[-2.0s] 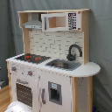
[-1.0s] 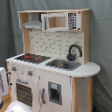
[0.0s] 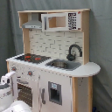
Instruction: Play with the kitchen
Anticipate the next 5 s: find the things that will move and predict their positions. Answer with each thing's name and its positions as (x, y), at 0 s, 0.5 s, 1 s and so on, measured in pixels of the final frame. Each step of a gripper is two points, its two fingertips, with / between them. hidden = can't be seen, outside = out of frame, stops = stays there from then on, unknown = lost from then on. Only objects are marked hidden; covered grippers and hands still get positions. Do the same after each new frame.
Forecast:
white toy oven door with window: (25, 96) (25, 96) (25, 96) (25, 96) (24, 96) (23, 97) (20, 98) (17, 99) (15, 100) (13, 100) (11, 100)
gripper: (20, 77)/(21, 87) (24, 78)/(25, 88) (24, 77)/(25, 87) (26, 78)/(26, 87) (26, 83)/(26, 83) (23, 83)/(23, 83) (20, 84)/(20, 84) (16, 85)/(16, 85) (13, 85)/(13, 85) (10, 86)/(10, 86) (8, 86)/(8, 86)

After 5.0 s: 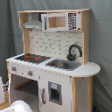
gripper: (8, 86)/(8, 86) (7, 82)/(8, 91) (4, 82)/(6, 93) (1, 77)/(4, 88) outside outside outside outside outside outside/(2, 64) (3, 52)/(6, 62)

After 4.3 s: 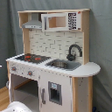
gripper: outside/(1, 64) (2, 52)/(5, 62) (6, 52)/(8, 61) (11, 54)/(12, 63) (16, 59)/(16, 68) (18, 66)/(18, 74) (19, 71)/(18, 79) (20, 76)/(19, 84) (22, 83)/(20, 90) (24, 86)/(22, 92) (25, 87)/(24, 93)

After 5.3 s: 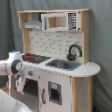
gripper: (25, 87)/(23, 93) (22, 88)/(22, 94) (22, 90)/(21, 95) (22, 89)/(23, 94) (22, 90)/(24, 94) (23, 91)/(24, 93) (24, 92)/(24, 92) (24, 92)/(24, 92) (24, 93)/(24, 93) (20, 93)/(20, 93) (15, 95)/(15, 95)

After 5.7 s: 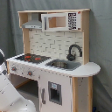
gripper: (8, 97)/(8, 97) (8, 94)/(8, 94) (8, 93)/(8, 93) (8, 89)/(6, 95) (10, 88)/(8, 94) (13, 85)/(11, 92) (14, 83)/(12, 89) (14, 80)/(12, 86) (12, 77)/(10, 83) (9, 72)/(8, 79) (6, 68)/(5, 75)

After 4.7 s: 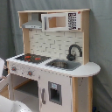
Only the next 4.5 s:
gripper: (8, 70)/(7, 77) (5, 66)/(5, 73) (1, 63)/(2, 71) outside outside outside outside outside outside outside

